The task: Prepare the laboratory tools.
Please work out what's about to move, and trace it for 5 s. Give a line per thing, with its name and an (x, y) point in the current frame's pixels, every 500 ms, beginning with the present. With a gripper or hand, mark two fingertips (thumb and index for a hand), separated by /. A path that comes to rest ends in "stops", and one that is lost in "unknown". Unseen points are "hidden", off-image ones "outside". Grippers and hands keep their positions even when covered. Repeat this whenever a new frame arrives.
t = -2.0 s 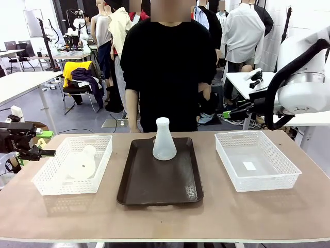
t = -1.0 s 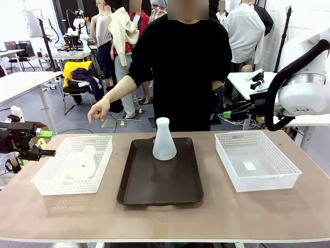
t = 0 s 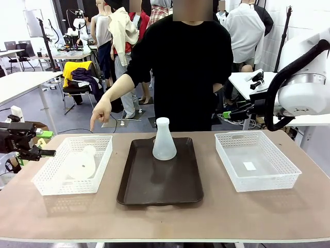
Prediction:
hand on the left: (106, 122)/(91, 131) (107, 122)/(92, 131) (108, 122)/(94, 131) (109, 120)/(94, 130) (109, 119)/(95, 129) (109, 118)/(96, 128) (110, 119)/(96, 128) (120, 120)/(109, 127) (142, 122)/(136, 127) (152, 129)/(148, 135) (154, 132)/(150, 139)
robot's left gripper: (51, 136)/(54, 153) (55, 123)/(52, 137) (78, 133)/(63, 140) (87, 139)/(67, 143) (94, 143)/(74, 147) (94, 142)/(74, 146) (94, 142)/(74, 146) (99, 145)/(80, 148) (98, 150)/(78, 151) (98, 151)/(77, 154) (98, 152)/(78, 155)

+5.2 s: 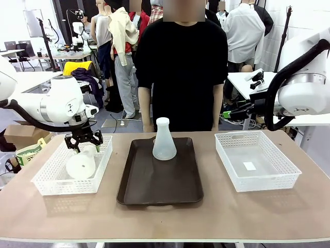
translucent white conical flask: (82, 163) (82, 163) (82, 163) (82, 163) (82, 163) (79, 162) (76, 161) (71, 157) (66, 140) (66, 135) (66, 135)
hand on the right: (212, 132)/(214, 139) (212, 132)/(214, 139) (212, 132)/(214, 139) (212, 132)/(214, 139) (212, 132)/(214, 139) (210, 132)/(213, 139) (209, 132)/(212, 139) (207, 131)/(209, 137) (200, 120)/(204, 125) (193, 105)/(194, 111) (181, 120)/(179, 132)
robot's left gripper: (98, 152)/(80, 155) (96, 153)/(84, 155) (96, 154)/(84, 155) (96, 154)/(84, 155) (96, 153)/(84, 155) (96, 153)/(84, 155) (95, 153)/(82, 154) (86, 142)/(73, 145) (83, 118)/(71, 122) (84, 113)/(73, 117) (84, 113)/(73, 116)

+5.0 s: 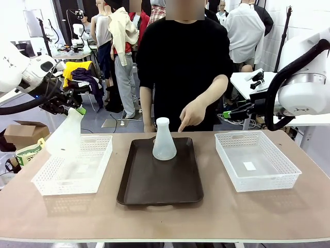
translucent white conical flask: (66, 135) (66, 135) (74, 133) (103, 120) (119, 122) (124, 127) (138, 140) (151, 151) (157, 156) (160, 160) (160, 162)
hand on the left: (155, 131)/(151, 138) (156, 131)/(151, 138) (155, 131)/(151, 138) (152, 132)/(147, 139) (148, 134)/(144, 141) (142, 135)/(138, 142) (138, 137)/(134, 143) stops
hand on the right: (181, 120)/(179, 132) (178, 125)/(177, 140) (181, 127)/(180, 143) (181, 124)/(180, 139) (181, 123)/(181, 139) (181, 125)/(181, 141) (182, 126)/(182, 141) (185, 122)/(185, 136) (192, 117)/(193, 128) (199, 126)/(202, 132) (200, 132)/(203, 138)
robot's left gripper: (84, 113)/(73, 116) (84, 113)/(73, 116) (94, 108)/(84, 111) (123, 92)/(116, 92) (134, 96)/(130, 95) (133, 94)/(129, 92) (152, 120)/(152, 112) (160, 132)/(161, 123) (165, 137)/(165, 129) (168, 144)/(168, 136) (168, 144)/(168, 136)

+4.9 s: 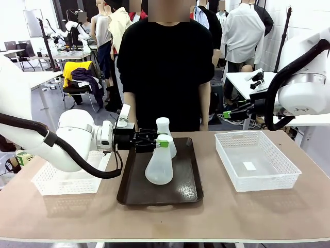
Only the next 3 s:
hand on the left: (138, 137)/(134, 144) (136, 137)/(132, 144) (137, 136)/(133, 143) (139, 135)/(136, 141) (141, 132)/(138, 139) outside outside
robot's left gripper: (169, 144)/(168, 136) (166, 145)/(166, 135) (161, 149)/(162, 138) (159, 151)/(159, 140) stops

